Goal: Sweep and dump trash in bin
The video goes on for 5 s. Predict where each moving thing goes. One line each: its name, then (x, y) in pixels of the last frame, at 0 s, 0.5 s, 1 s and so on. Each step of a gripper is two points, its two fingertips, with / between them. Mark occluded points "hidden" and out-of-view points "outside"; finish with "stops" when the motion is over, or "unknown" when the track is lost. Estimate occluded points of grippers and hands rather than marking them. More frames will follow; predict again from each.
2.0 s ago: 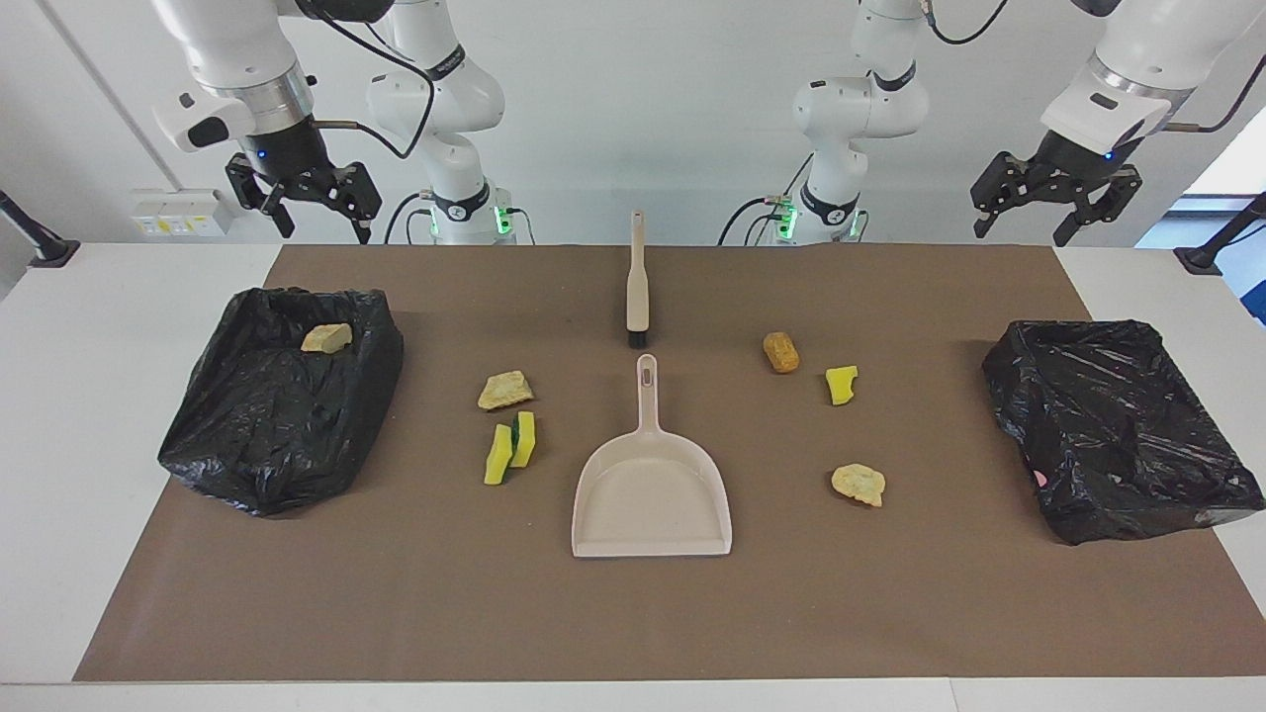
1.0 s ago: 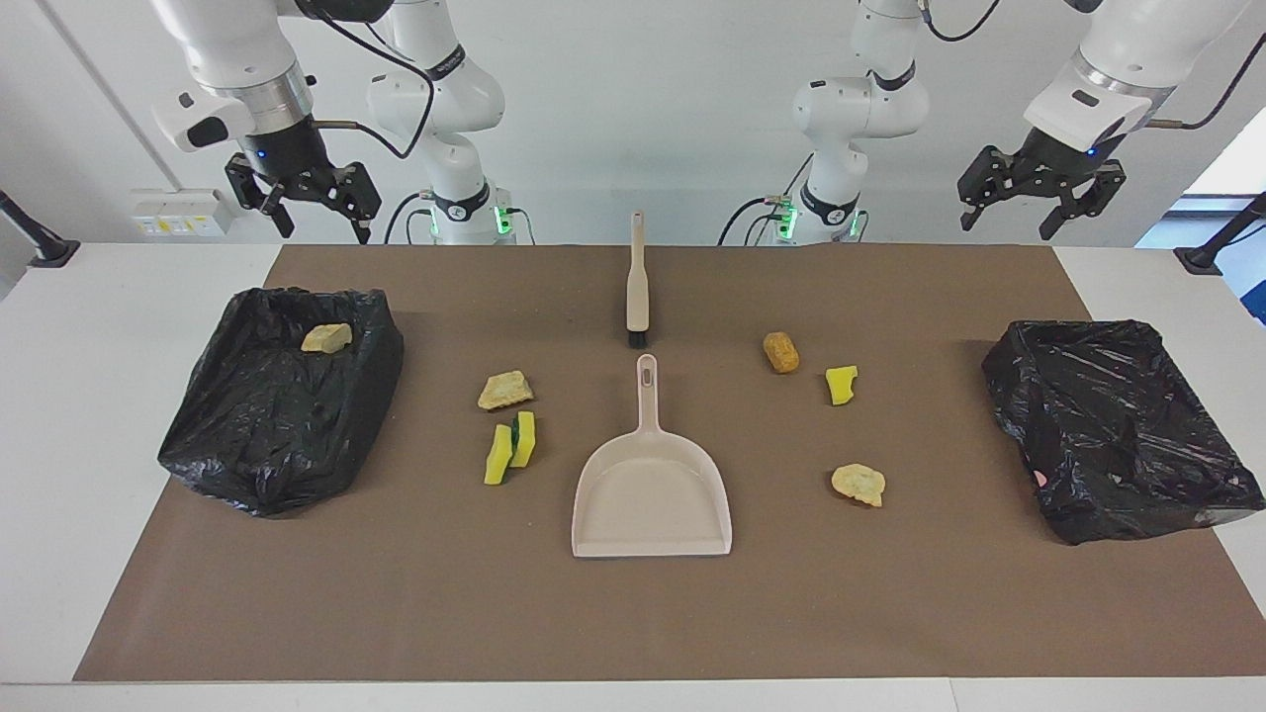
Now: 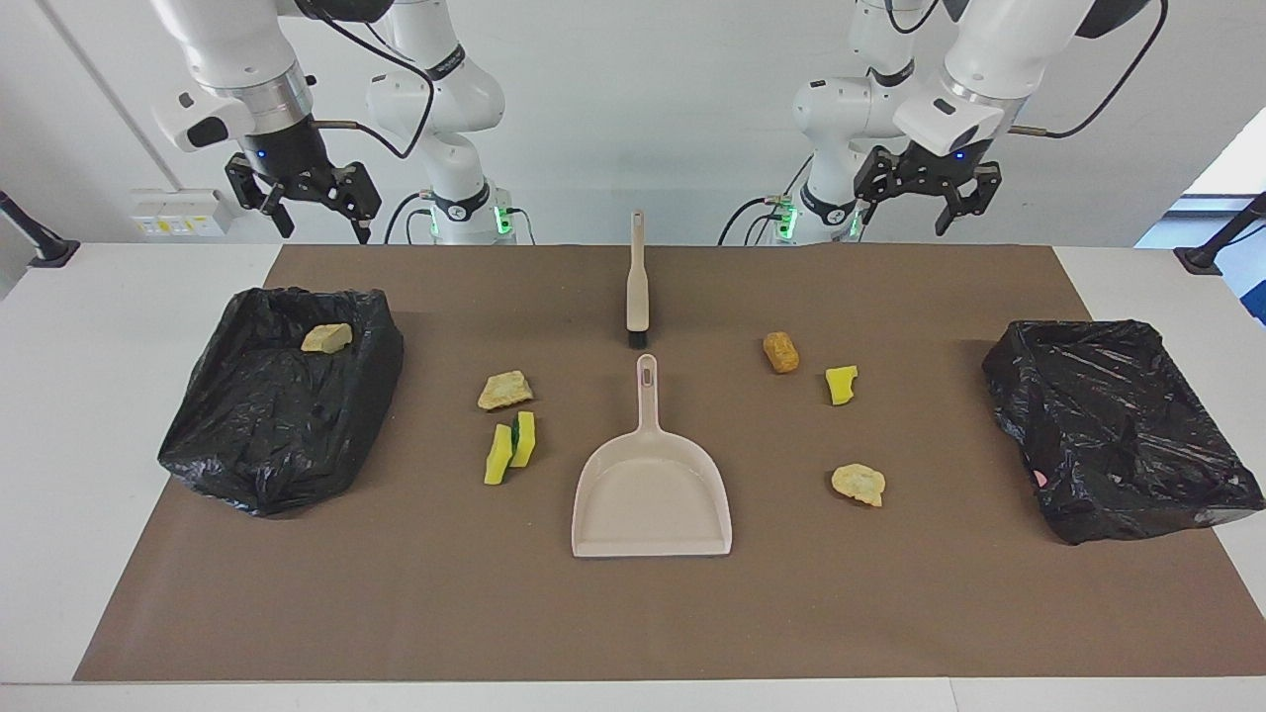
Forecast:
beige hand brush: (637, 287) (637, 287) (637, 287) (637, 287) (637, 287) (636, 288) (631, 292) (633, 299) (675, 311) (757, 324) (837, 357)
robot's left gripper: (866, 220)/(935, 229) (765, 227)/(827, 235) (686, 225)/(741, 234) (643, 236)/(691, 244) (626, 238)/(670, 249) (614, 233)/(656, 244) (622, 240)/(650, 248) (638, 254)/(651, 257) (680, 259)/(693, 262) (755, 266)/(770, 268) (824, 294)/(840, 294)
robot's right gripper: (291, 233)/(362, 239) (291, 233)/(362, 239) (291, 233)/(362, 239) (291, 233)/(362, 239) (291, 233)/(362, 239) (283, 232)/(354, 239) (285, 230)/(355, 237) (292, 231)/(362, 238) (351, 282)/(420, 283) (482, 346)/(544, 346) (557, 364)/(615, 363)

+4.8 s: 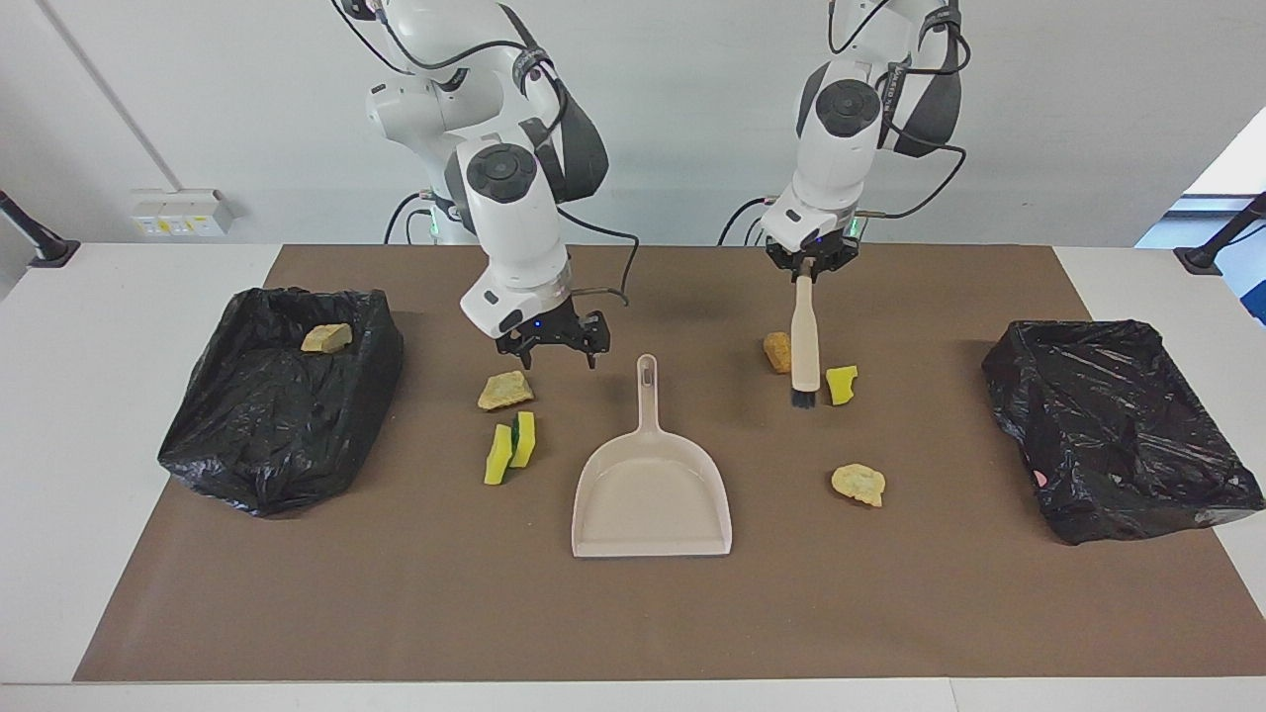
beige hand brush: (805, 338) (885, 384) (901, 459) (917, 485) (919, 485) (908, 452) (878, 409) (865, 376) (887, 361) (901, 344) (864, 332)
beige dustpan: (651, 479) (651, 479) (651, 479) (661, 481) (667, 464) (655, 388) (643, 361) stops
golden croissant piece: (858, 483) (858, 483) (858, 483) (858, 483) (857, 481) (841, 461) (804, 445) (779, 435) stops
robot's left gripper: (795, 280)/(811, 280) (875, 320)/(891, 322) (932, 392)/(949, 398) (968, 444)/(982, 456) (980, 455)/(993, 468) (967, 419)/(979, 431) (929, 365)/(940, 377) (893, 319)/(906, 329) (893, 302)/(908, 304) (883, 280)/(898, 278) (833, 279)/(846, 275)
robot's right gripper: (531, 365)/(590, 364) (592, 372)/(648, 371) (617, 395)/(671, 393) (640, 399)/(659, 398) (632, 393)/(651, 388) (589, 312)/(606, 303) (566, 301)/(576, 287) (561, 331)/(565, 316) (558, 349)/(560, 334) (563, 329)/(567, 315) (574, 334)/(577, 320)

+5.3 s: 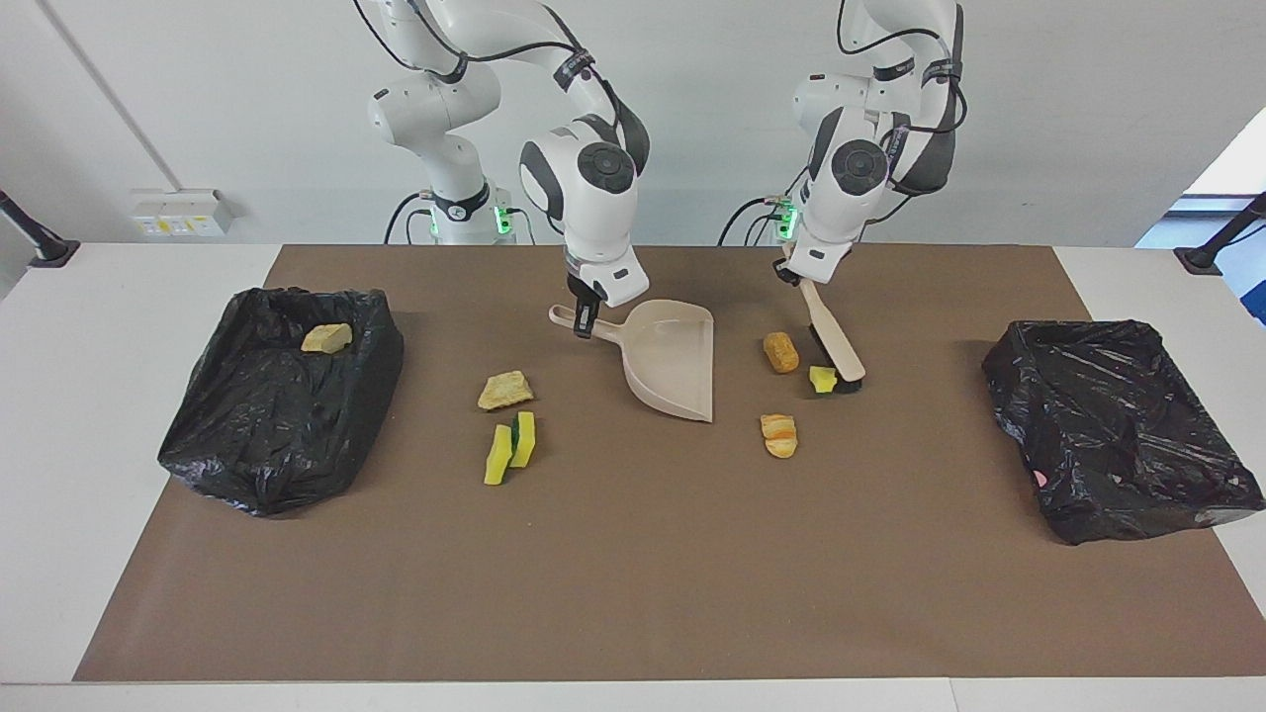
beige hand brush: (829, 332) (781, 340) (720, 333) (699, 330) (722, 345) (766, 383) (808, 416) (834, 429) (802, 397) (750, 358) (753, 355)
beige dustpan: (655, 354) (661, 356) (661, 356) (661, 356) (662, 357) (667, 359) (675, 362) stops
brown bread roll: (781, 352) (758, 354) (690, 355) (655, 352) (651, 350) (654, 350) (661, 354) stops
yellow sponge piece: (823, 378) (781, 387) (708, 384) (674, 380) (679, 386) (684, 392) stops
golden croissant piece: (779, 435) (779, 435) (779, 435) (779, 435) (779, 435) (779, 435) (779, 435) (777, 433) (756, 414) (710, 368) (708, 366)
robot's left gripper: (794, 284)/(807, 280) (747, 296)/(759, 293) (693, 288)/(706, 287) (671, 272)/(684, 273) (706, 291)/(720, 291) (765, 325)/(779, 328) (828, 369)/(842, 375) (856, 375)/(871, 382) (833, 339)/(846, 346) (785, 305)/(796, 313) (777, 300)/(789, 307)
robot's right gripper: (585, 336)/(589, 322) (591, 337)/(594, 323) (591, 337)/(594, 323) (592, 337)/(595, 323) (593, 337)/(596, 323) (593, 332)/(599, 318) (607, 340)/(613, 326) stops

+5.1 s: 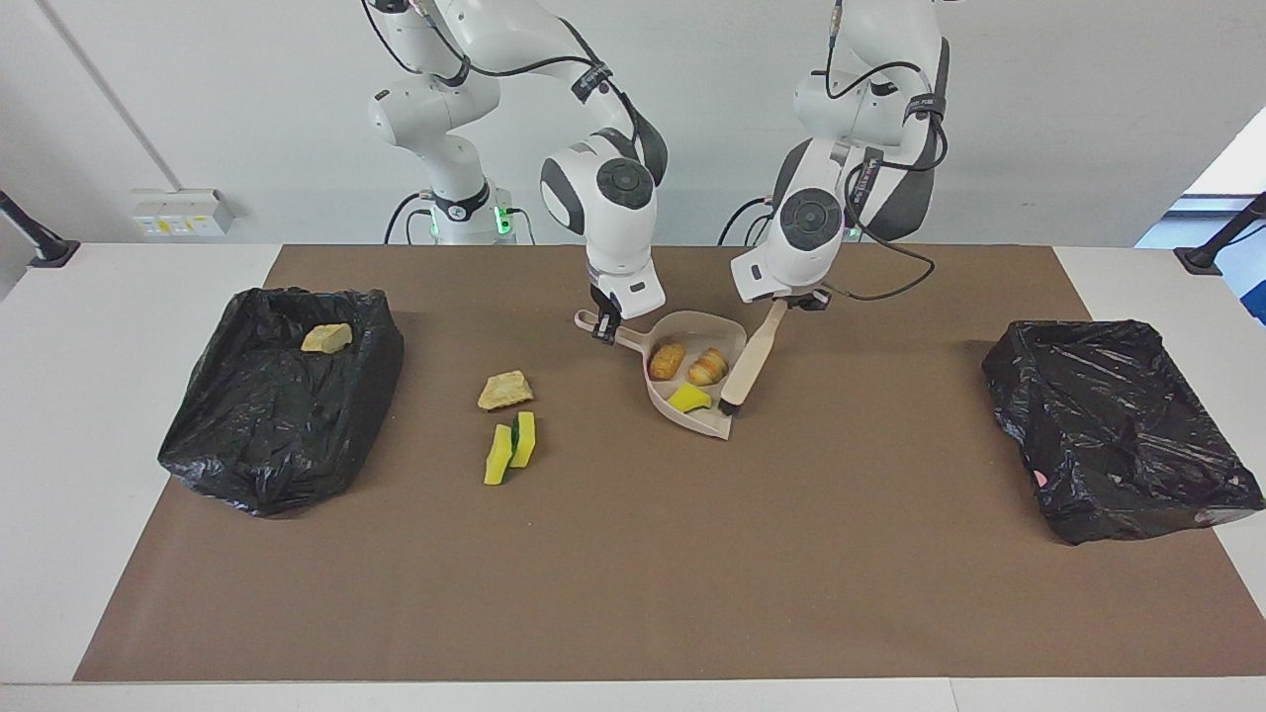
beige hand brush: (754, 354) (779, 352) (787, 352) (761, 335) (715, 300) (674, 271) (667, 275) (657, 270) stops
beige dustpan: (680, 366) (680, 366) (636, 353) (553, 342) (416, 341) (285, 339) (213, 335) (183, 336) (173, 333) (201, 315) (291, 310)
brown bread roll: (667, 360) (667, 360) (620, 345) (535, 332) (398, 329) (268, 325) (239, 327) (279, 340) stops
yellow sponge piece: (688, 398) (688, 398) (640, 388) (550, 377) (405, 375) (268, 373) (213, 371) (213, 376) (236, 382) (250, 394) (241, 399)
golden croissant piece: (708, 366) (708, 366) (664, 355) (583, 344) (450, 344) (324, 343) (283, 348) (301, 363) stops
robot's left gripper: (777, 300)/(791, 306) (778, 291)/(793, 292) (775, 291)/(789, 290) (739, 277)/(753, 275) (678, 235)/(691, 234) (653, 227)/(665, 226) (652, 230)/(665, 230) (646, 225)/(658, 225) (640, 231)/(652, 231) (633, 247)/(672, 250) (675, 304)/(724, 310)
robot's right gripper: (608, 342)/(614, 328) (608, 342)/(614, 328) (563, 324)/(570, 310) (467, 302)/(477, 287) (325, 299)/(340, 284) (181, 283)/(199, 269) (95, 274)/(112, 260) (73, 281)/(87, 265) (76, 271)/(88, 253) (80, 238)/(96, 221) (228, 202)/(251, 196)

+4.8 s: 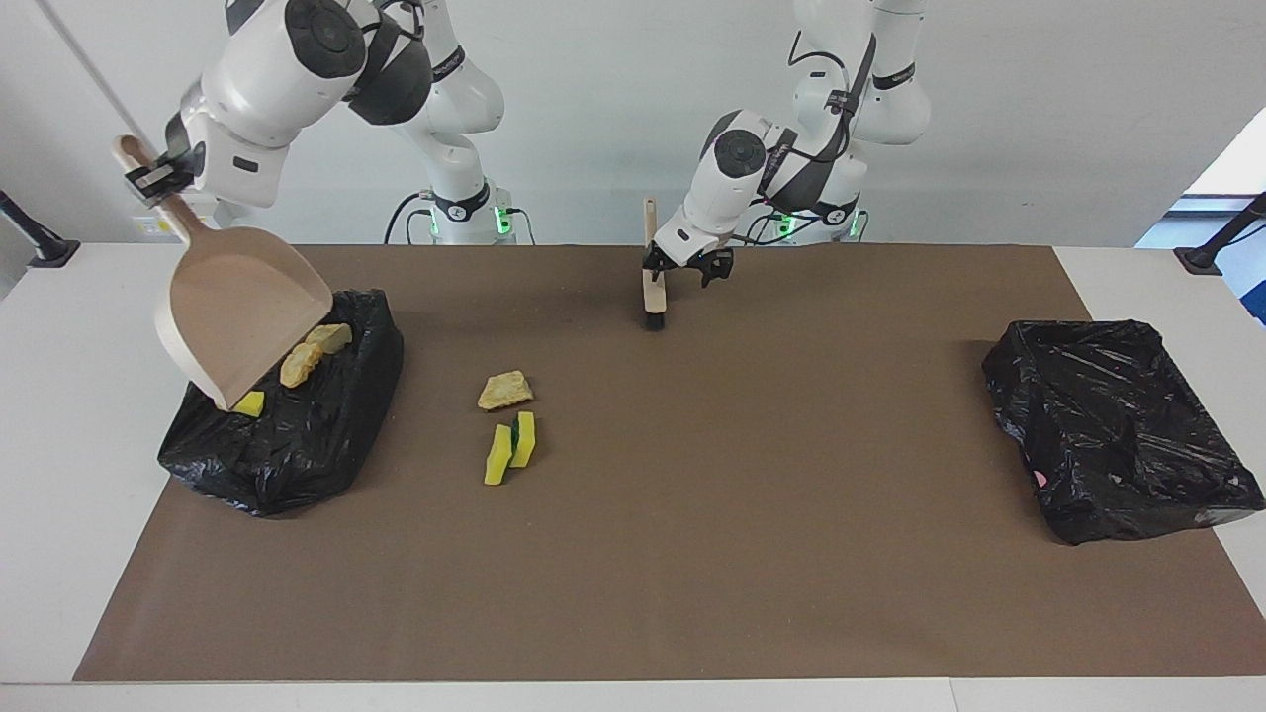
beige dustpan: (233, 295) (377, 333) (508, 391) (618, 440) (665, 454) (678, 465) stops
robot's left gripper: (651, 275)/(697, 281) (715, 331)/(769, 334) (832, 332)/(894, 336) (923, 274)/(995, 283) (956, 252)/(1030, 260) (952, 248)/(1026, 256) (966, 242)/(1039, 249) (969, 243)/(1042, 249) (925, 272)/(1000, 283) (783, 349)/(848, 364) (695, 381)/(753, 394)
robot's right gripper: (137, 201)/(158, 190) (339, 232)/(363, 229) (510, 294)/(532, 295) (620, 352)/(639, 353) (671, 380)/(689, 379) (667, 387)/(694, 386) (635, 379)/(690, 380) (617, 297)/(672, 299) (624, 238)/(673, 238) (626, 234)/(671, 235) (627, 218)/(670, 218)

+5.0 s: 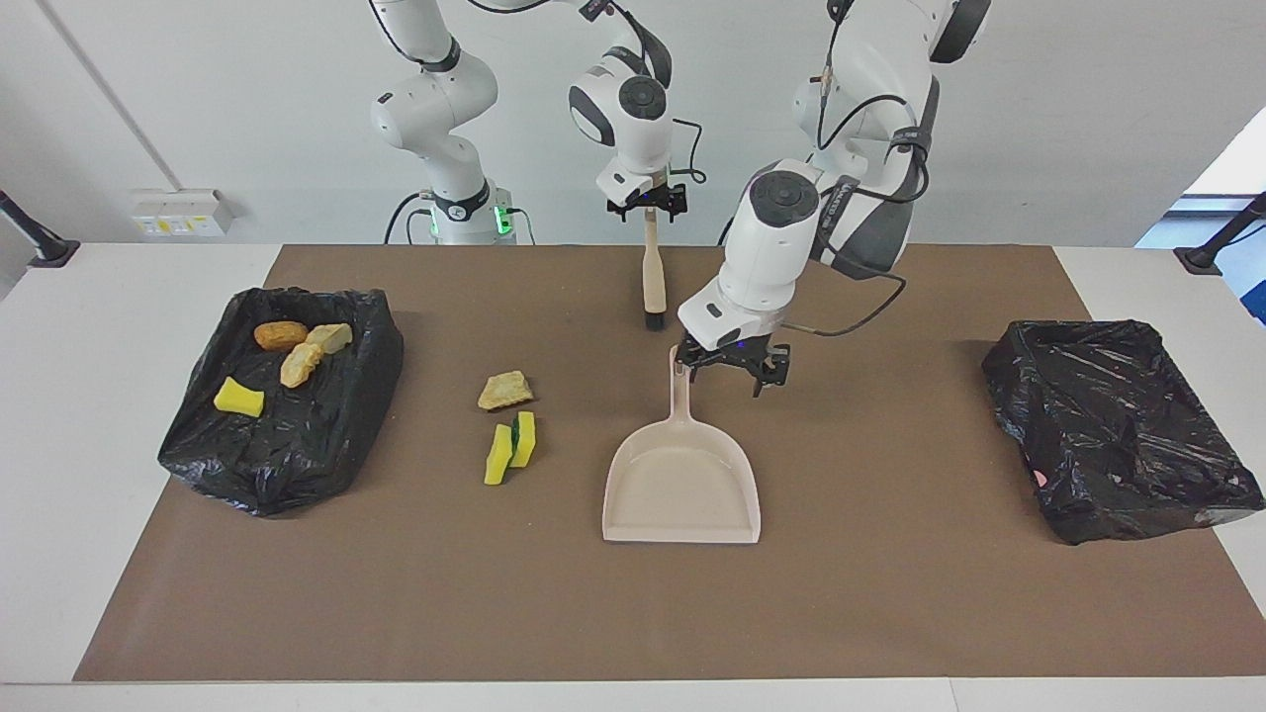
beige hand brush: (653, 271) (653, 271) (653, 271) (634, 275) (594, 279) (557, 307) (539, 372) (517, 419) (480, 400) (462, 389) (498, 391)
beige dustpan: (680, 467) (680, 467) (680, 467) (684, 469) (693, 471) (696, 454) (680, 429) (666, 406) (664, 390) stops
yellow sponge piece: (498, 453) (498, 453) (498, 453) (498, 453) (498, 453) (504, 452) (525, 449) (536, 450) (510, 463) (498, 469) (508, 474)
yellow sponge piece: (522, 439) (522, 439) (522, 439) (522, 439) (522, 439) (527, 438) (545, 434) stops
robot's left gripper: (692, 382)/(750, 394) (669, 391)/(724, 403) (656, 395)/(706, 403) (679, 404)/(697, 406) (718, 389)/(737, 395) (736, 385)/(752, 396) (739, 381)/(751, 394) (724, 356)/(732, 370) (720, 340)/(727, 354) stops
robot's right gripper: (627, 217)/(670, 218) (634, 224)/(666, 224) (645, 227)/(657, 228) (635, 228)/(648, 229) (554, 236)/(568, 237) (462, 282)/(477, 284) (451, 351)/(467, 352) (525, 354)/(540, 353) (484, 330)/(500, 331) (457, 318)/(473, 319) (488, 323)/(503, 323)

